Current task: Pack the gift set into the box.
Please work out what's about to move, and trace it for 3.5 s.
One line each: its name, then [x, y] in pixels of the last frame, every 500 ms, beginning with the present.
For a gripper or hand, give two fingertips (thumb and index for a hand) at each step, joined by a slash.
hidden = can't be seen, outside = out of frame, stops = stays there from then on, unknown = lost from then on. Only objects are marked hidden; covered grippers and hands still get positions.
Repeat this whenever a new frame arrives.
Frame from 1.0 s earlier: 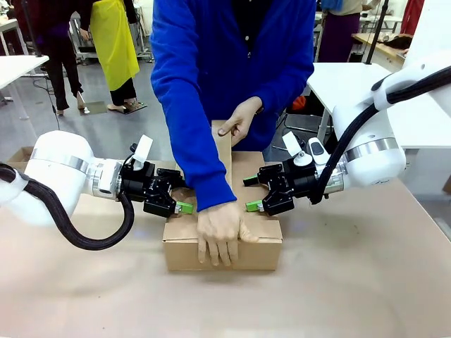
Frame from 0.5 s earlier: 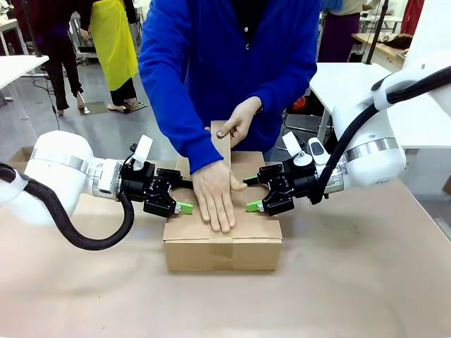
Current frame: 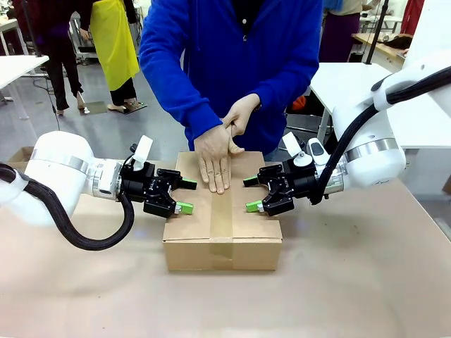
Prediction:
brown packing tape strip: [222, 195] [222, 194] [222, 200] [222, 204] [222, 206] stops
hand on the left: [244, 150]/[227, 187] [242, 151]/[227, 186] [239, 148]/[228, 177] [236, 136]/[230, 155] outside outside outside outside
hand on the right: [219, 130]/[229, 137] [223, 133]/[229, 138] [227, 142]/[230, 149] [229, 143]/[234, 153] [249, 155]/[255, 165] [264, 165]/[271, 174] [271, 167]/[278, 175] [267, 166]/[273, 175]
robot's left gripper: [193, 210]/[197, 187] [193, 210]/[197, 187] [193, 210]/[197, 187] [193, 210]/[197, 187] [194, 210]/[197, 187] [187, 204]/[191, 180] [75, 156]/[76, 132] [84, 159]/[86, 135]
robot's right gripper: [244, 185]/[246, 207] [244, 185]/[246, 207] [244, 185]/[246, 207] [244, 185]/[246, 207] [244, 185]/[246, 207] [252, 178]/[254, 199] [368, 138]/[367, 157] [362, 139]/[361, 158]

